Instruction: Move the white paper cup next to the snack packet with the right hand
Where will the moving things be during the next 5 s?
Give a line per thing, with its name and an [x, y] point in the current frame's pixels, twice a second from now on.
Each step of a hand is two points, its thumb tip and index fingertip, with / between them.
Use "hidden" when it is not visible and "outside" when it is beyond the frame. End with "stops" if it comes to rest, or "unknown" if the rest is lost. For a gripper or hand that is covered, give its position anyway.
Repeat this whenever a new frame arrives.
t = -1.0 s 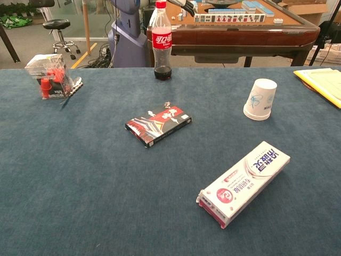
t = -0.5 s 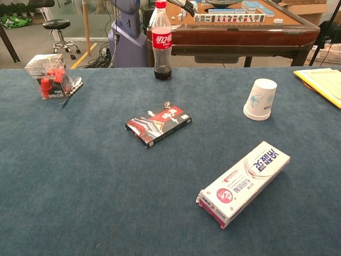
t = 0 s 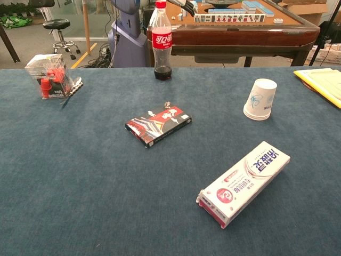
white paper cup with blue flower: [259, 100] [259, 100] [259, 100] [259, 100] [259, 100] [256, 100] [253, 101] [240, 107] [229, 114] [225, 118] [217, 123]
five-fingered robot hand: outside outside [322, 86]/[299, 63] [301, 93]/[281, 71] [287, 101]/[266, 79] [279, 106]/[259, 83] [275, 108]/[256, 85] [263, 117]/[244, 93] [251, 118]/[228, 95] [245, 119]/[218, 99] [235, 124]/[208, 104]

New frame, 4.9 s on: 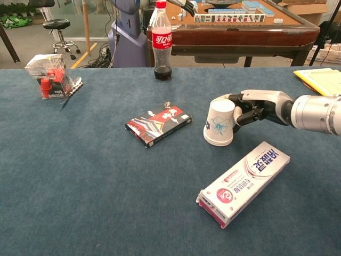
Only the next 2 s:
white paper cup with blue flower: [220, 123] [207, 127] [196, 131] [191, 134] [190, 134]
five-fingered robot hand: [237, 123]/[210, 103] [226, 126]/[198, 106] [214, 129]/[188, 108] [212, 127]/[185, 105] [235, 106]/[214, 76]

